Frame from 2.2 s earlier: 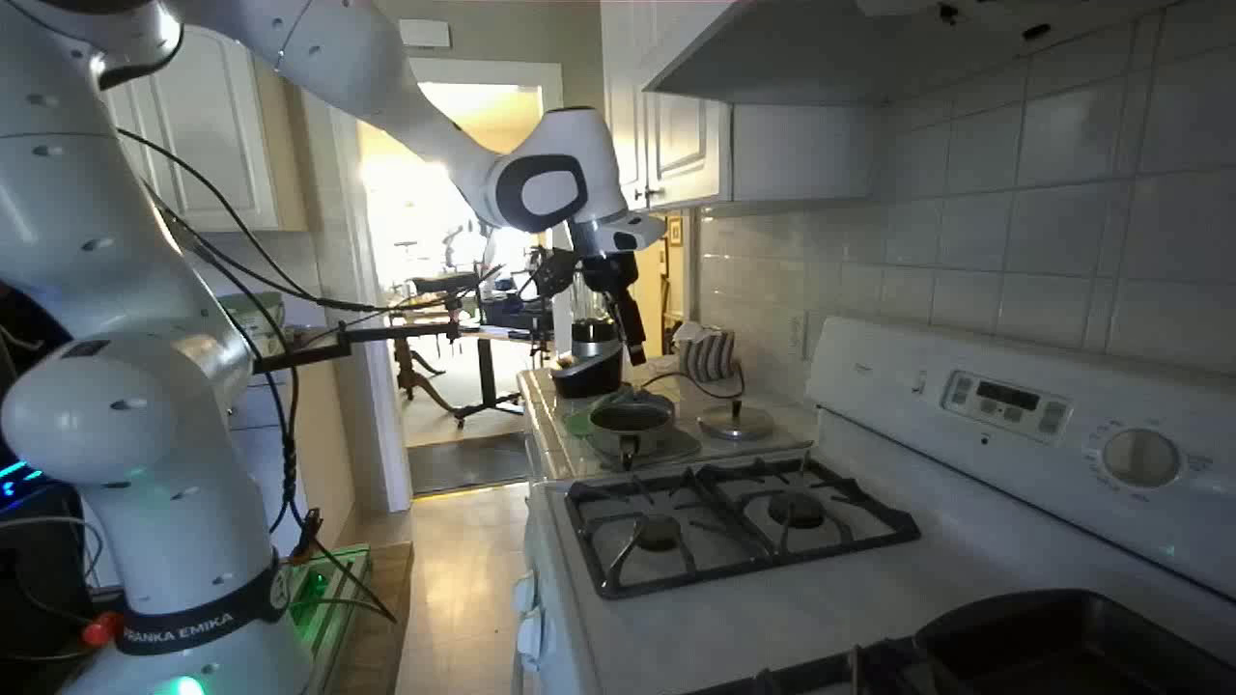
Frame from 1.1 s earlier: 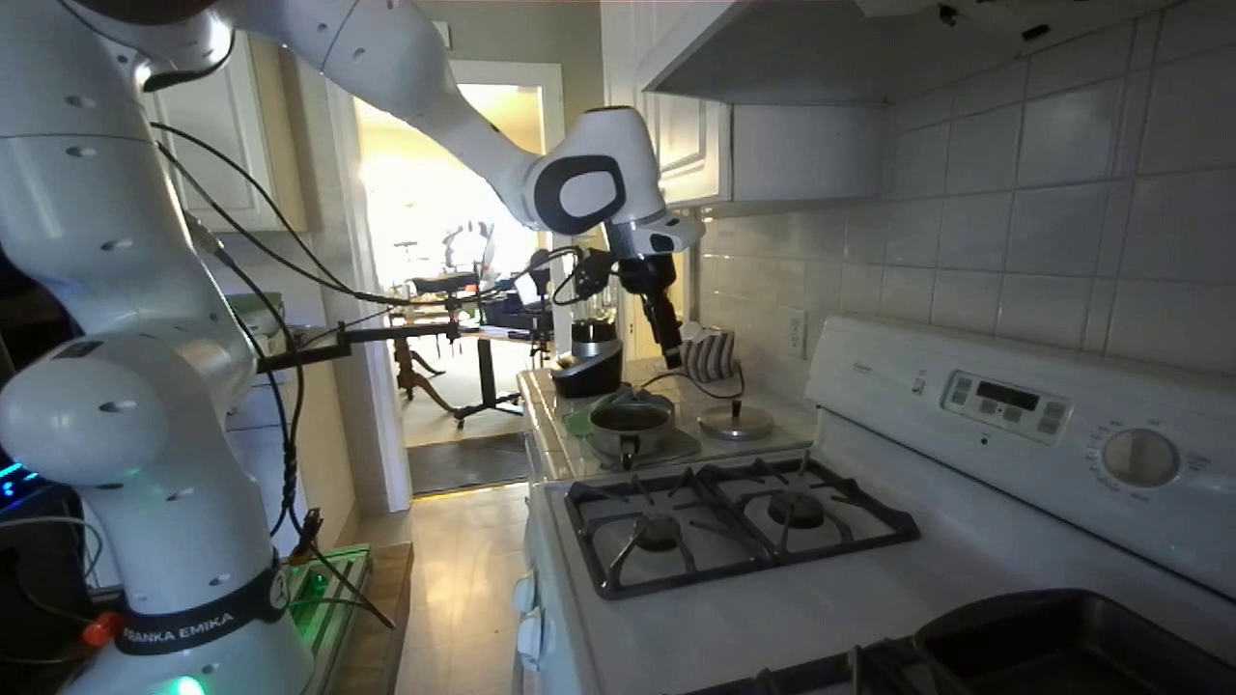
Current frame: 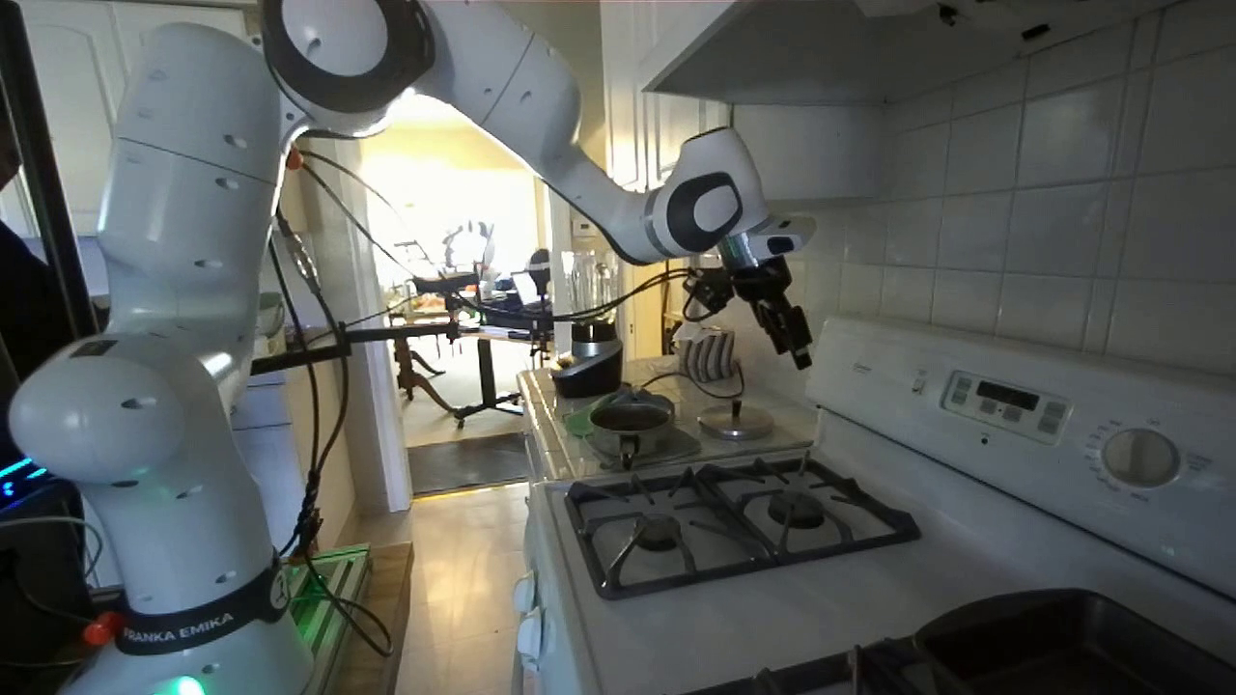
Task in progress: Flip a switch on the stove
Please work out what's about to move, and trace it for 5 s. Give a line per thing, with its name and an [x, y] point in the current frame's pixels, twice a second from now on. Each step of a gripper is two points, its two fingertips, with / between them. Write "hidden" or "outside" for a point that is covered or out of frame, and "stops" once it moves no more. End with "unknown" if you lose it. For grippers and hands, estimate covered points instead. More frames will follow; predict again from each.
gripper: [806, 365]/[786, 351] [839, 366]/[831, 362] [879, 366]/[878, 366] [896, 374]/[895, 374] [903, 387]/[902, 387] stops

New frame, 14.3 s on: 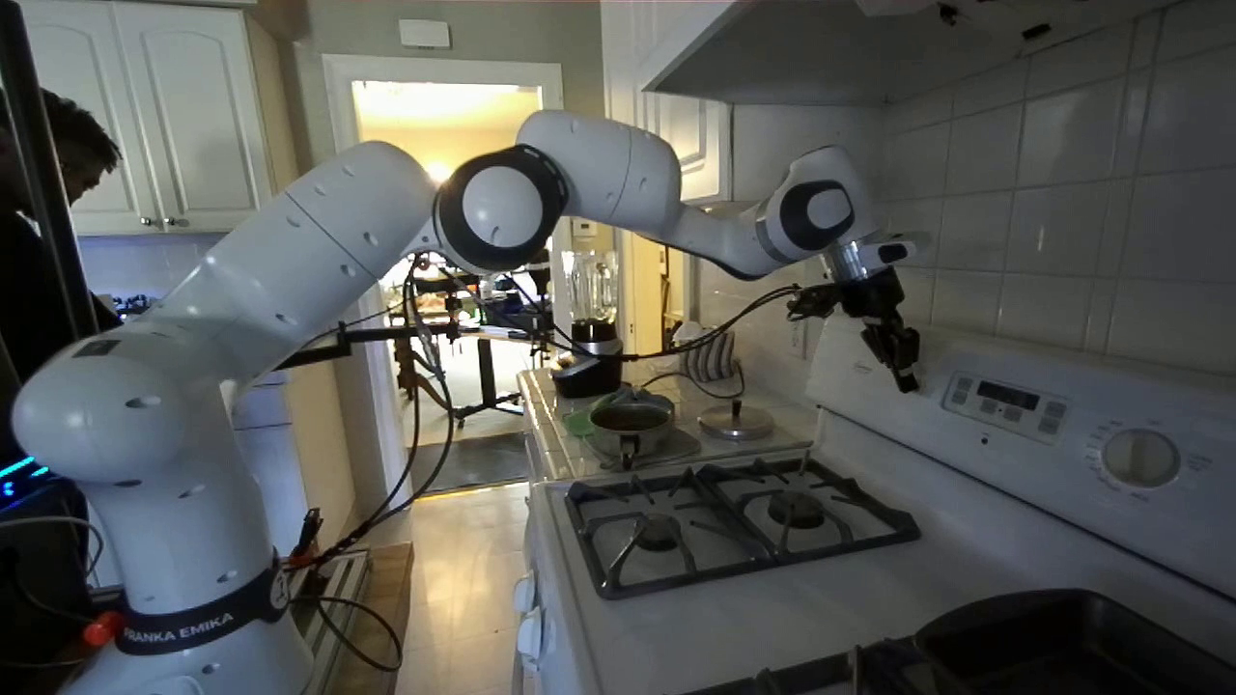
gripper: [912, 390]/[912, 390] [912, 390]/[912, 390] [912, 392]/[912, 392] [912, 392]/[911, 392] [909, 393]/[908, 393] [876, 380]/[876, 380] [847, 398]/[846, 398] [785, 414]/[785, 414] [715, 415]/[715, 415] [678, 414]/[671, 406] [656, 398]/[642, 381]

